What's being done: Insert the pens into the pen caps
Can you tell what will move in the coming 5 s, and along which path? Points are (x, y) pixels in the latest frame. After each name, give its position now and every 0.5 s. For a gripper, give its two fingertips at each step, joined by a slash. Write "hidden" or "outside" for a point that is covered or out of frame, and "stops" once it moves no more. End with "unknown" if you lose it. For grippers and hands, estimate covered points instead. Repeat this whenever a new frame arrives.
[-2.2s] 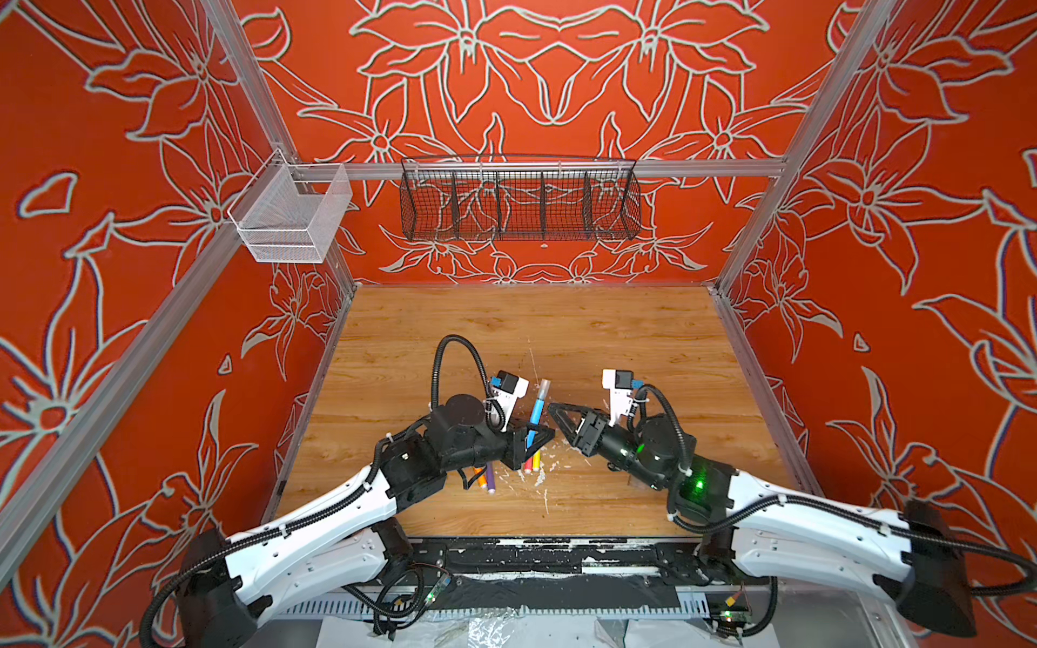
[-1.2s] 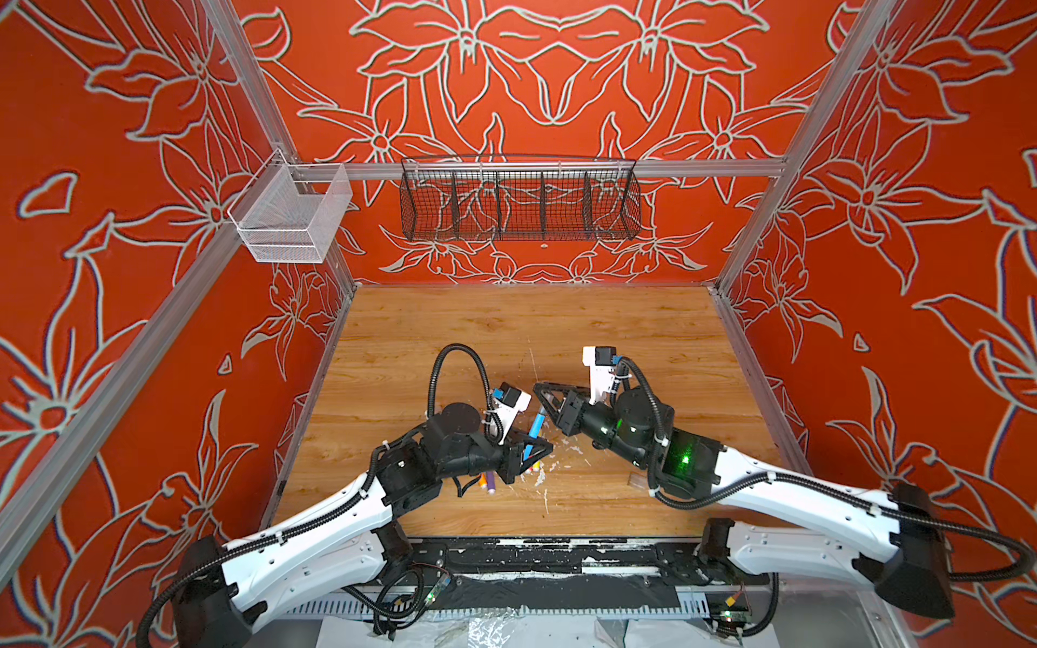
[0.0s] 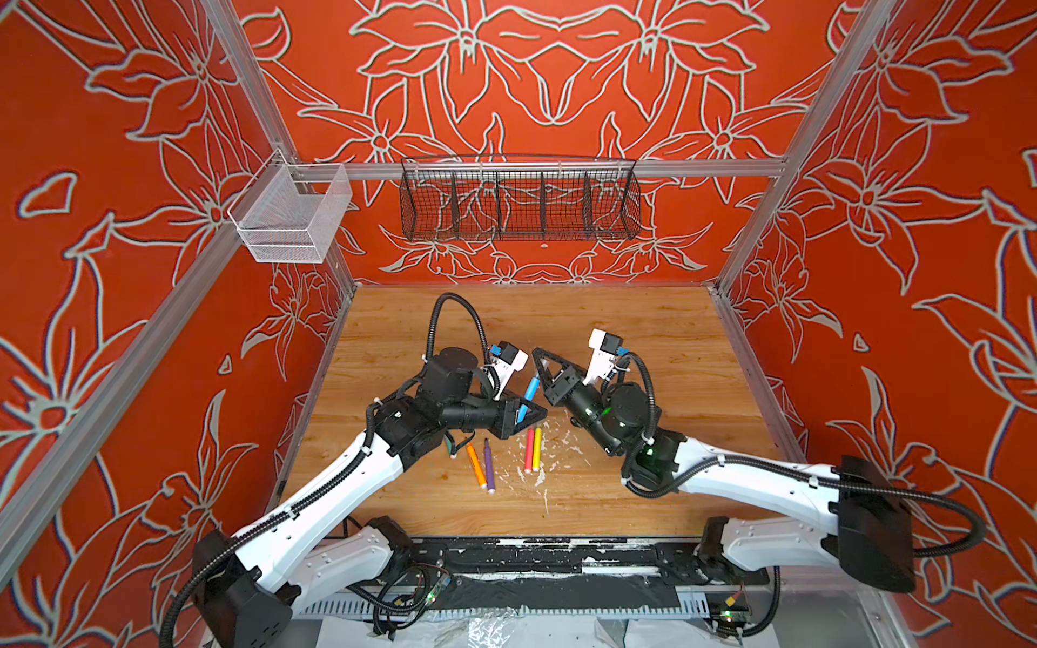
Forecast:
blue pen: (527, 400) (506, 389) hidden hidden hidden (523, 449) stops
purple pen: (489, 467) (489, 467) (489, 467) (489, 467) (489, 467) hidden hidden hidden hidden (521, 437) (520, 436)
clear pen cap: (538, 373) (512, 363) hidden hidden hidden (525, 424) (525, 424) (525, 424) (525, 424) hidden hidden
left gripper: (546, 410)/(543, 416) (519, 411)/(516, 418) (519, 449)/(513, 454) (529, 450)/(519, 451) (525, 452)/(513, 454) (513, 460)/(498, 462) (510, 464)/(496, 466) (517, 459)/(509, 461) (519, 446)/(514, 452) (526, 444)/(523, 450) (526, 443)/(523, 449)
right gripper: (536, 348)/(533, 355) (556, 390)/(551, 397) (618, 407)/(614, 421) (653, 407)/(648, 432) (663, 405)/(657, 428) (664, 410)/(657, 430) (664, 411)/(658, 431) (653, 409)/(647, 425) (591, 403)/(588, 408) (522, 420)/(519, 426) (515, 413)/(512, 420)

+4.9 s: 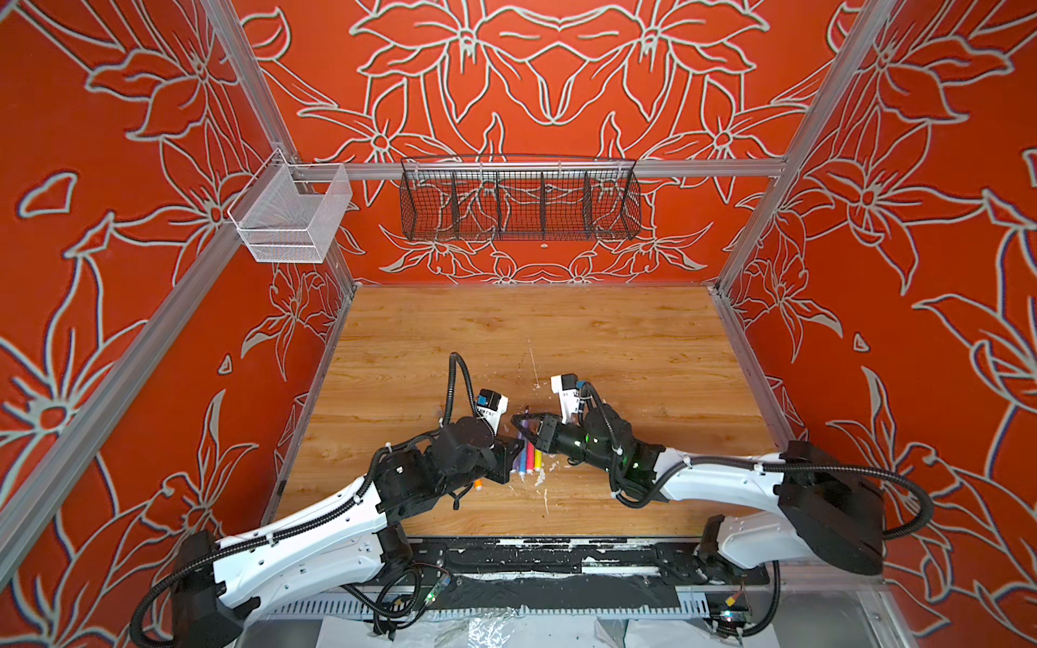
right gripper: (515, 415)/(512, 421) (514, 408)/(510, 415) (548, 423)/(546, 433) (622, 457)/(622, 475) (624, 476)/(625, 496) (598, 473)/(599, 492) (587, 468)/(590, 487) (593, 475)/(596, 492) (592, 478)/(594, 489) (582, 459)/(582, 466) (557, 406)/(555, 413)

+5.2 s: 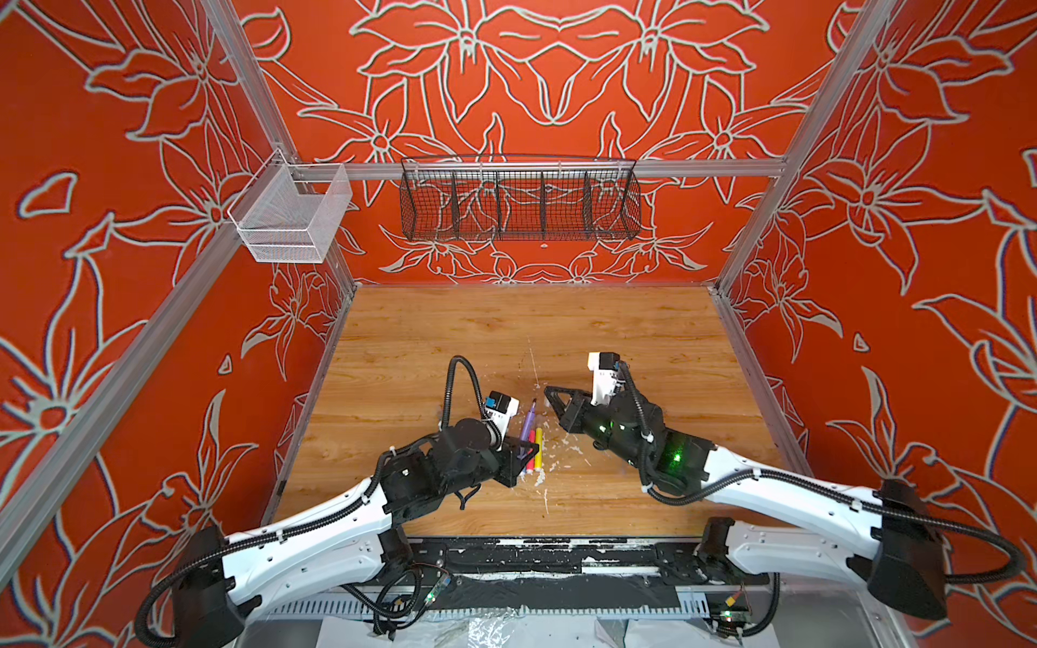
purple pen: (527, 429) (526, 429) (525, 427) (526, 425) (528, 423) (527, 424) (528, 424) (527, 421) (523, 412) (517, 399) (508, 394)
clear pen cap: (544, 394) (535, 387) (532, 391) (534, 394) (537, 391) (538, 391) (538, 391) (538, 388) (534, 380) (528, 367) (519, 361)
left gripper: (540, 446)/(535, 452) (539, 445)/(534, 451) (537, 444)/(533, 450) (540, 441)/(537, 448) (546, 437)/(541, 443) (546, 436)/(542, 442) (547, 435)/(543, 442) (546, 432)/(542, 439) (542, 424)/(538, 430) (536, 412)/(533, 419) (526, 403)/(522, 410)
right gripper: (548, 386)/(544, 392) (537, 375)/(533, 380) (533, 378)/(530, 385) (534, 382)/(531, 388) (537, 385)/(534, 392) (537, 391)/(533, 398) (538, 379)/(533, 386) (531, 372)/(527, 377) (526, 361)/(522, 367) (522, 348)/(518, 354) (514, 362)/(509, 368)

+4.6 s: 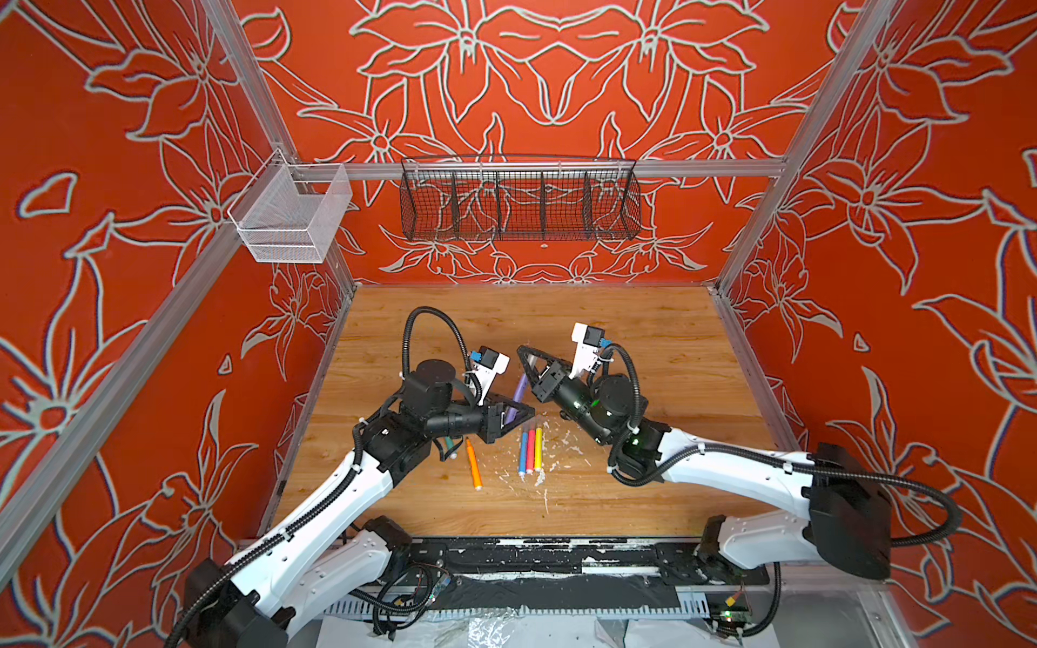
purple pen: (515, 397) (506, 394) (488, 428) (503, 441) (517, 452) stops
orange pen: (473, 463) (473, 463) (473, 463) (473, 463) (473, 463) (473, 463) hidden hidden hidden (510, 454) (511, 451)
clear pen cap: (527, 364) (517, 360) (489, 405) (505, 416) (518, 426) (518, 426) (518, 426) (518, 426) hidden hidden hidden
left gripper: (535, 410)/(531, 416) (523, 402)/(520, 408) (499, 444)/(494, 450) (509, 449)/(503, 453) (517, 454)/(508, 456) (503, 459)/(488, 461) (492, 469)/(478, 471) (499, 467)/(490, 470) (506, 465)/(499, 469) (513, 463)/(507, 468) (516, 460)/(511, 466)
right gripper: (522, 345)/(517, 352) (512, 366)/(507, 373) (578, 405)/(575, 411) (584, 415)/(582, 421) (588, 423)/(586, 430) (575, 426)/(572, 433) (564, 428)/(562, 434) (562, 426)/(560, 433) (541, 424)/(538, 431) (514, 422)/(511, 429) (506, 421)/(503, 428)

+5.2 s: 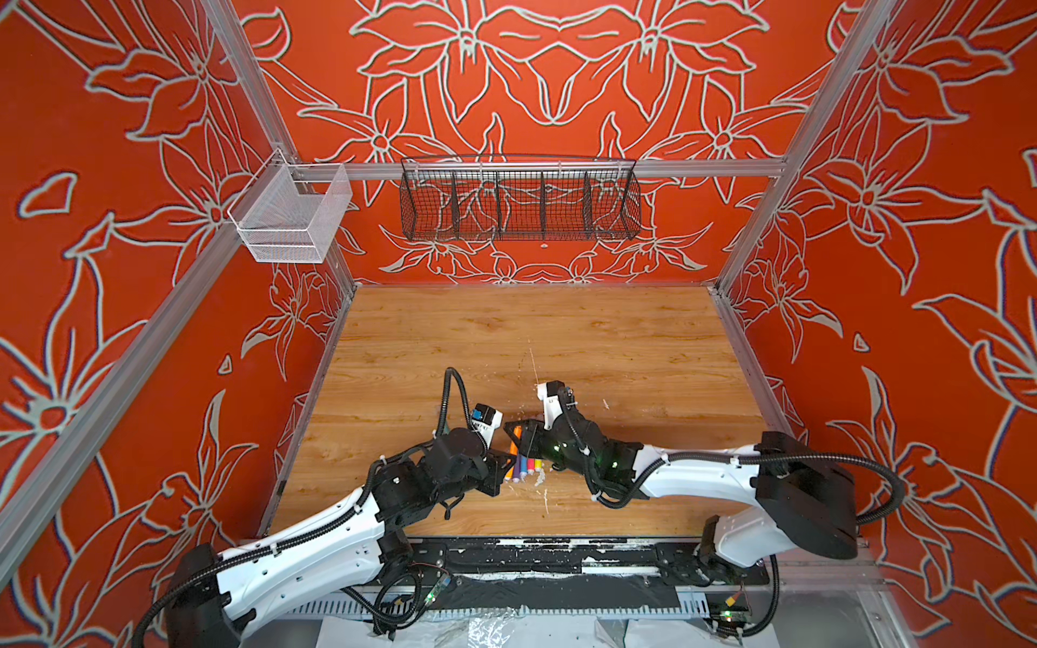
right gripper: (507, 421)/(504, 428) (507, 421)/(504, 428) (532, 419)/(529, 425) (591, 428)/(589, 436) (602, 444)/(603, 461) (597, 446)/(598, 465) (596, 447)/(598, 466) (613, 460)/(615, 478) (605, 457)/(606, 475) (594, 460)/(597, 477) (579, 460)/(584, 478)

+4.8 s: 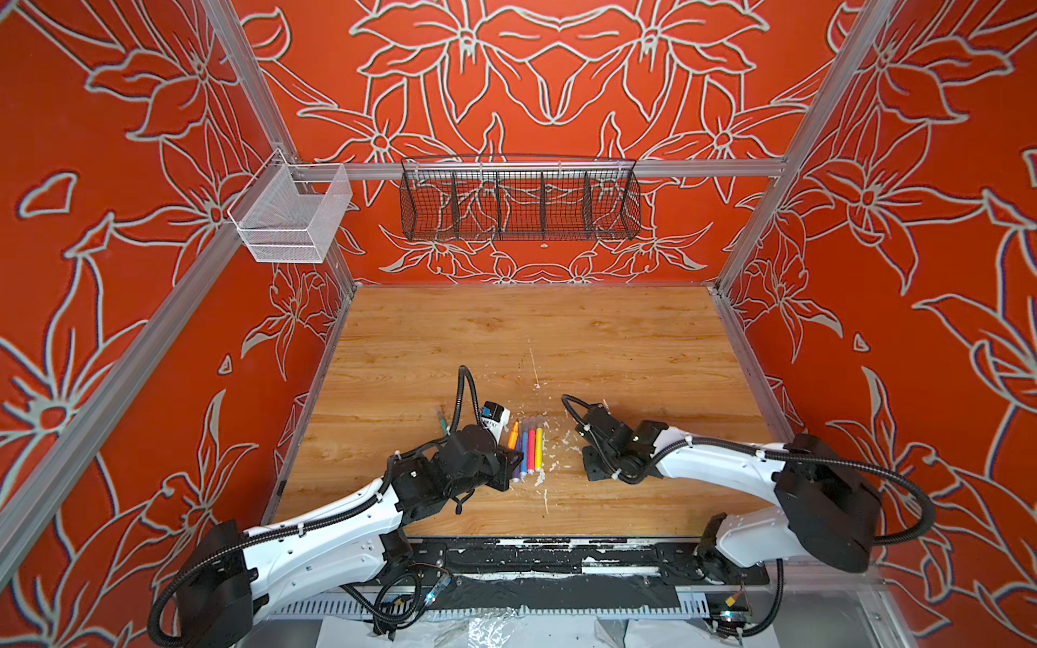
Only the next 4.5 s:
orange pen: (510, 444) (509, 442) (511, 444) (514, 446) (517, 446) (515, 445) (515, 445) (523, 449) (535, 451) (536, 449)
left gripper: (523, 452)/(518, 458) (523, 451)/(518, 457) (525, 453)/(520, 459) (528, 456)/(523, 462) (531, 456)/(527, 462) (530, 454)/(525, 461) (530, 455)/(525, 461) (537, 458)/(533, 465) (550, 461)/(547, 468) (554, 459)/(549, 466)
right gripper: (583, 460)/(588, 478) (572, 460)/(577, 478) (578, 464)/(584, 482) (585, 469)/(591, 486) (586, 470)/(591, 487) (587, 474)/(591, 486) (589, 459)/(589, 466) (581, 422)/(577, 427) (559, 403)/(556, 408) (548, 403)/(544, 408)

